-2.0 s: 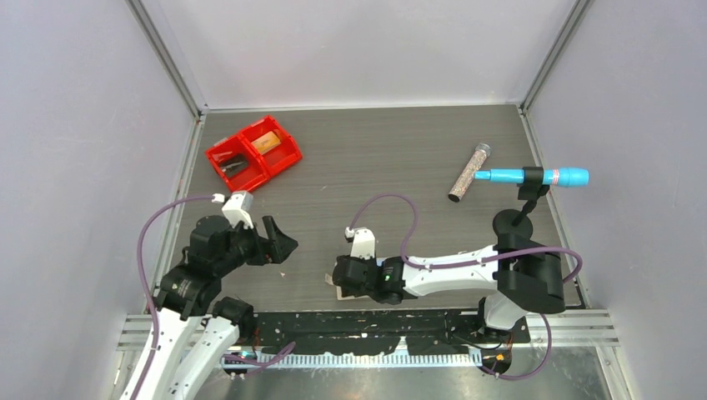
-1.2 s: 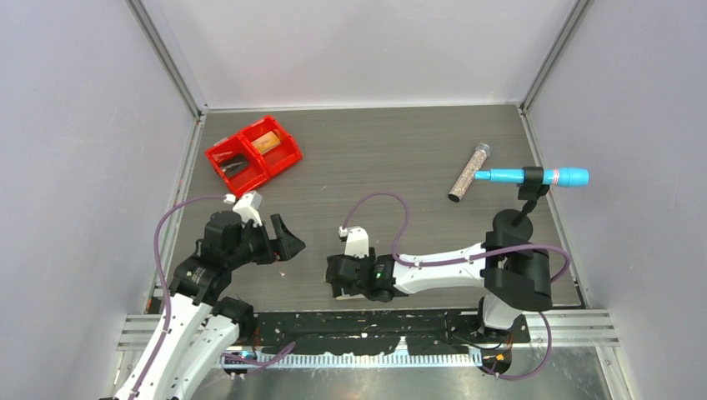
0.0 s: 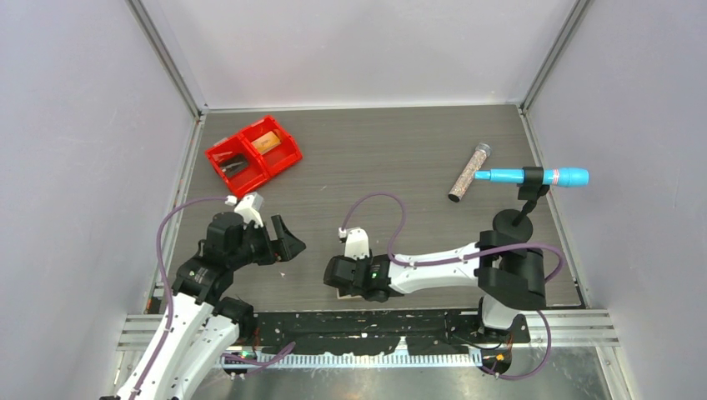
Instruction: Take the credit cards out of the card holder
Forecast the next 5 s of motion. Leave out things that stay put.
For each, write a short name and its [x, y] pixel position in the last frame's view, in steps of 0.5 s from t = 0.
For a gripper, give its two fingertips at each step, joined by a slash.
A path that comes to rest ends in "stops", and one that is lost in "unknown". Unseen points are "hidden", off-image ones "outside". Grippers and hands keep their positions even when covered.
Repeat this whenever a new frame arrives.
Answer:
robot's left gripper: [282, 247]/[304, 244] [300, 261]/[314, 256] [319, 261]/[328, 259] [333, 270]/[340, 268] [340, 268]/[347, 267] [342, 268]/[349, 266] [345, 266]/[352, 265] [343, 264]/[350, 263] [337, 267]/[344, 266] [333, 267]/[340, 267] [334, 273]/[336, 273]
robot's right gripper: [343, 283]/[360, 278] [344, 283]/[361, 279] [347, 281]/[363, 279] [349, 280]/[364, 279] [351, 280]/[366, 278] [352, 280]/[367, 278] [353, 279]/[367, 278] [355, 278]/[368, 277] [359, 276]/[375, 274] [346, 280]/[371, 275] [348, 283]/[374, 277]

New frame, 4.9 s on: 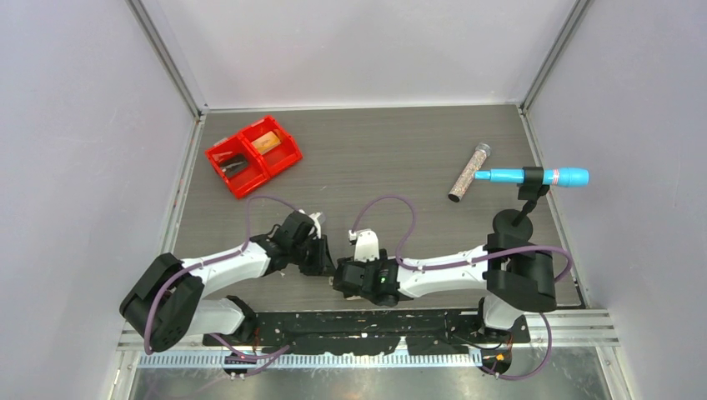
robot's right gripper: [348, 283]/[374, 277] [353, 282]/[376, 277] [357, 281]/[380, 276] [358, 279]/[379, 275] [357, 280]/[379, 275] [355, 281]/[380, 276] [356, 283]/[381, 277] [360, 281]/[383, 277] [365, 278]/[389, 275] [377, 279]/[401, 276] [375, 276]/[399, 273]

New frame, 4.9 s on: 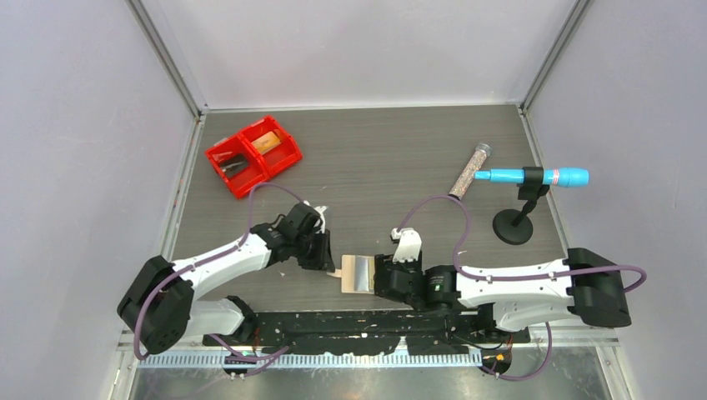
orange credit card: [379, 273] [379, 273] [379, 273] [379, 273] [378, 272] [377, 272] [373, 277] [370, 285] [367, 293] [368, 286] [370, 272]
robot's left gripper: [330, 269]/[334, 269] [341, 267]/[349, 267] [363, 269]/[370, 269] [362, 274]/[369, 273] [366, 272]/[372, 272] [372, 272]/[372, 271] [358, 265]/[358, 265] [350, 264]/[351, 264] [357, 288]/[357, 288] [359, 290]/[360, 290] [350, 252]/[358, 258]
robot's right gripper: [376, 276]/[399, 273] [385, 271]/[394, 270] [386, 270]/[393, 270] [383, 272]/[390, 271] [382, 272]/[388, 272] [383, 272]/[389, 272] [387, 272]/[393, 272] [381, 267]/[392, 264] [376, 279]/[389, 269] [373, 284]/[373, 283] [381, 263]/[381, 263]

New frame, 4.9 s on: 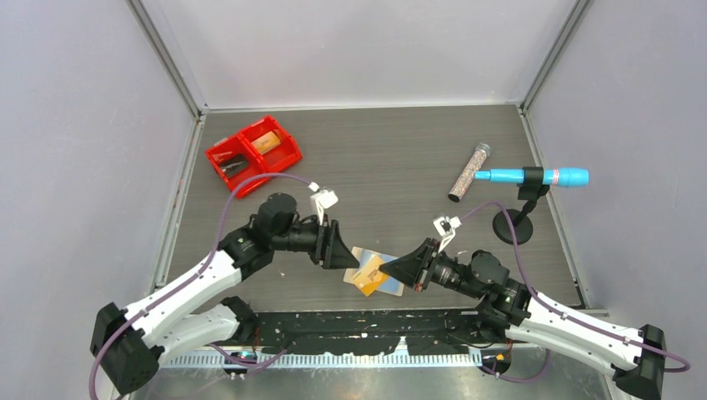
orange credit card: [370, 275] [371, 248] [375, 238] [376, 238] [367, 231] [326, 198] [285, 165] [268, 150] [267, 146] [265, 141] [265, 139]
robot's left gripper: [351, 256]/[359, 263] [355, 242]/[361, 245] [359, 239]/[361, 239] [361, 236]/[361, 236] [357, 238]/[357, 238] [327, 219]/[328, 219] [268, 166]/[268, 165] [252, 135]/[252, 134] stops
robot's right gripper: [380, 267]/[380, 266] [381, 242]/[381, 242] [389, 234]/[389, 234] [390, 233]/[390, 233] [387, 240]/[391, 242] [384, 260]/[396, 254] [380, 271]/[394, 261] [376, 260]/[393, 247] [361, 255]/[382, 243] [351, 248]/[373, 237] [349, 244]/[373, 232]

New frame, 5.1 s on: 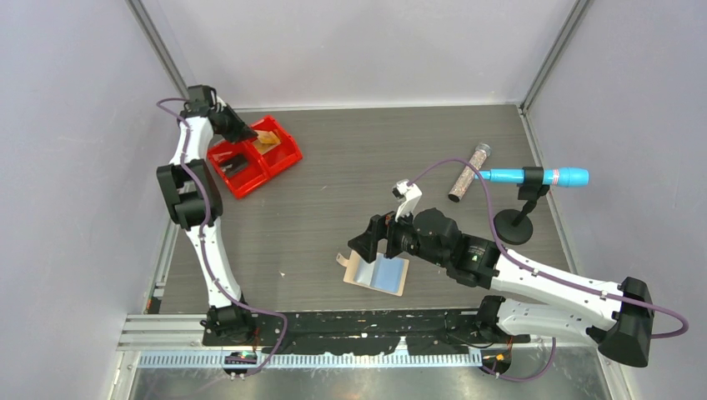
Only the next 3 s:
robot's left gripper: [256, 134]/[256, 134] [255, 134]/[255, 133] [251, 134]/[255, 129] [258, 136]/[264, 129] [289, 159]/[298, 155] [291, 206]/[310, 210] [283, 212]/[308, 220]
robot's right gripper: [349, 243]/[373, 231] [350, 241]/[374, 229] [349, 238]/[373, 226] [358, 233]/[386, 224] [380, 226]/[410, 219] [407, 212]/[437, 208] [406, 218]/[436, 214]

